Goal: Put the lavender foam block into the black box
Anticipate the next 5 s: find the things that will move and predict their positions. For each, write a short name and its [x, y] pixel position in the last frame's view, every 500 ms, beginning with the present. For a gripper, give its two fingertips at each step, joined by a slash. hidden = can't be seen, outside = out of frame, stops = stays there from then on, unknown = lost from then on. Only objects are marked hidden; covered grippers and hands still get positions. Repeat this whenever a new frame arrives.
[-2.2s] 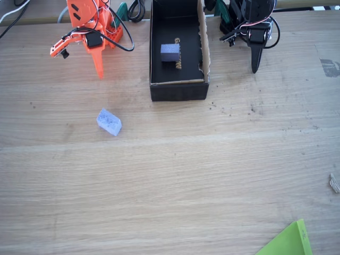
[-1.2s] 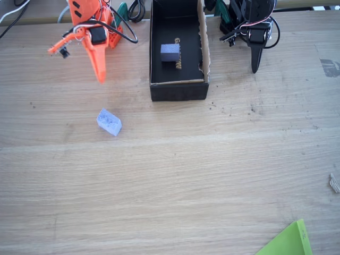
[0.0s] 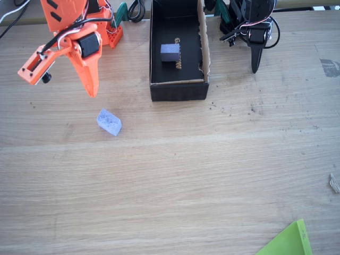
left gripper: [92, 96]/[95, 97] [93, 90]/[96, 90] [93, 83]/[97, 83] [96, 81]/[100, 79] [98, 81]/[103, 79] [99, 86]/[109, 81] [92, 93]/[116, 85] [90, 96]/[117, 88] [87, 98]/[118, 91] [86, 101]/[119, 96] [84, 104]/[120, 102]

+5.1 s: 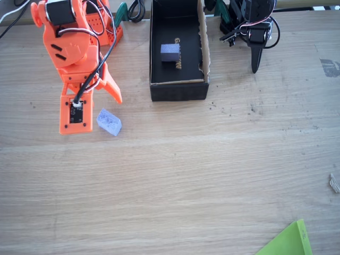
left gripper: [84, 105]/[121, 103] [91, 106]/[122, 97] [91, 109]/[121, 99] [88, 109]/[120, 102] [88, 107]/[120, 100] [89, 109]/[121, 102] [88, 115]/[121, 110] [89, 121]/[121, 117] [88, 120]/[121, 119] [91, 120]/[121, 113] [96, 120]/[119, 105]

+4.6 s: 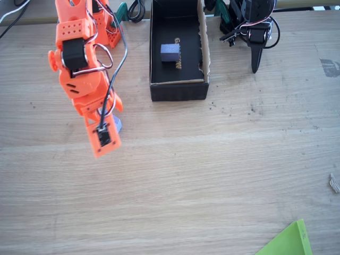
lavender foam block: [109, 122] [109, 122] [109, 122] [109, 122] [109, 123] [106, 125] [104, 81] [108, 48] [112, 37] [136, 31] [156, 40]
left gripper: [92, 120]/[121, 111] [97, 120]/[118, 104] [97, 123]/[122, 108] [97, 126]/[125, 111] [97, 131]/[122, 120] [97, 132]/[115, 122] [97, 91]/[113, 81] [108, 60]/[120, 48] [115, 49]/[125, 35] [142, 41]/[144, 29] [163, 40]/[160, 30]

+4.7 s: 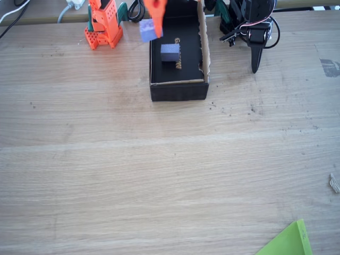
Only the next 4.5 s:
lavender foam block: [151, 30] [159, 46] [168, 63] [173, 73] stops
left gripper: [159, 38]/[156, 28] [165, 41]/[163, 31] [171, 44]/[169, 35] [158, 55]/[156, 48] [115, 78]/[114, 75] [72, 102]/[72, 102] [83, 103]/[84, 104] [94, 94]/[96, 95] [97, 82]/[98, 83] [99, 78]/[99, 79]

